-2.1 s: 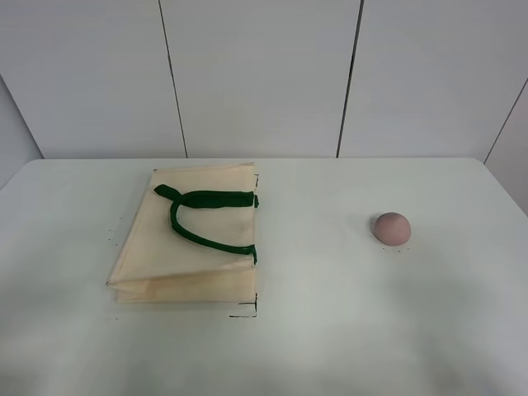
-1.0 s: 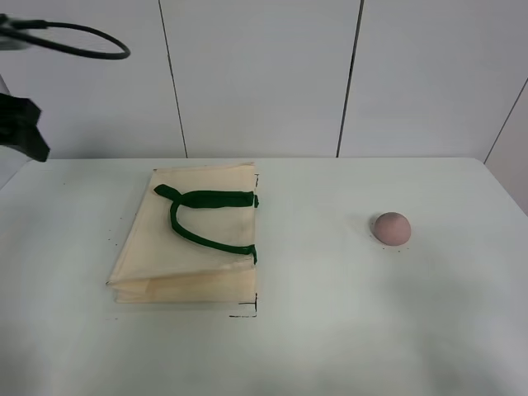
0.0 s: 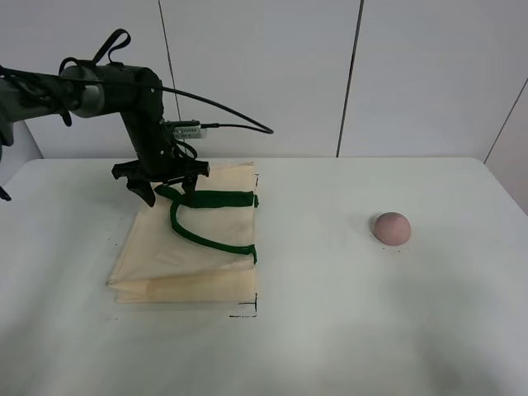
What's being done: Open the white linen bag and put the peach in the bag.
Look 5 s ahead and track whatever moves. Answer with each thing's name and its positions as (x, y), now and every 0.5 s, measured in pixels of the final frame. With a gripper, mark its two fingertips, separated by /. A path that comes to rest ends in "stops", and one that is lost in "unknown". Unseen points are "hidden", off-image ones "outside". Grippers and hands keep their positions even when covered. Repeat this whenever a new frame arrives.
white linen bag with green handles: (189, 234) (189, 234) (189, 234) (188, 229) (184, 212) (188, 208) (193, 204) stops
pink peach: (392, 229) (392, 229) (392, 229) (392, 229) (392, 229) (392, 229) (392, 229) (392, 229) (392, 229) (391, 228) (376, 208)
left gripper: (152, 206)/(190, 201) (158, 225)/(193, 223) (168, 223)/(189, 222) (170, 172)/(176, 171) (154, 75)/(161, 76) (153, 62)/(161, 63) (154, 57)/(161, 58) stops
right gripper: outside outside outside outside outside outside (438, 220)/(505, 213) (393, 215)/(442, 210) (379, 229)/(425, 225) (374, 239)/(413, 229) (374, 215)/(390, 204)

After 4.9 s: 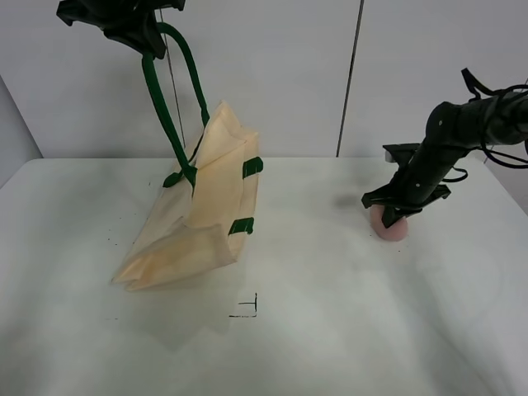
white linen bag with green handles: (195, 203) (200, 198) (200, 197) (202, 198) (206, 202) (206, 199) (206, 199) (206, 199) (206, 199) (206, 199) (209, 211)
pink peach: (389, 222) (310, 136) (237, 170) (217, 185) (199, 214) (196, 212) (196, 212) (196, 212) (196, 212) (196, 212) hidden
left gripper: (155, 58)/(163, 59) (150, 49)/(158, 50) (149, 47)/(157, 48) (149, 47)/(157, 48) (150, 48)/(157, 49) (149, 47)/(157, 48) (149, 47)/(157, 48) (149, 47)/(157, 48) (149, 47)/(157, 48) (149, 47)/(157, 48) (160, 90)/(167, 90)
right gripper: (386, 228)/(402, 218) (308, 145)/(328, 134) (233, 179)/(252, 167) (216, 186)/(241, 176) (232, 188)/(276, 183) (321, 174)/(366, 167) (394, 168)/(444, 166) (399, 157)/(453, 154) (461, 226)/(526, 223) outside outside

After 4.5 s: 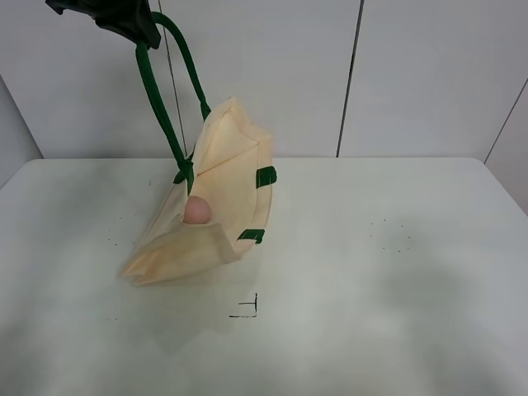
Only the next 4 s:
white linen bag with green handles: (206, 199) (209, 212) (212, 224) (213, 229) stops
left gripper: (149, 47)/(157, 48) (160, 92)/(168, 92) (172, 136)/(179, 136) (166, 171)/(187, 173) (126, 175)/(163, 178) (57, 189)/(102, 188) (12, 216)/(68, 215) outside outside

